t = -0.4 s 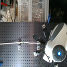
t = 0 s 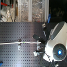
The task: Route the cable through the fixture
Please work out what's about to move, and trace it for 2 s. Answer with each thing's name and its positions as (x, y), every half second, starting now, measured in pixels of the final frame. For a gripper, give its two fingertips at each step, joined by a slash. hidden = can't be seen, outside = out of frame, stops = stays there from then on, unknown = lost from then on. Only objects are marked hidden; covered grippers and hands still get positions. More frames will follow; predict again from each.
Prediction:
white cable: (23, 42) (20, 42) (19, 42) (19, 42) (18, 42)
robot's right gripper: (45, 43)/(46, 42) (41, 46)/(41, 45) (40, 46)/(40, 46) (38, 46)/(38, 45) (36, 46)/(36, 45)

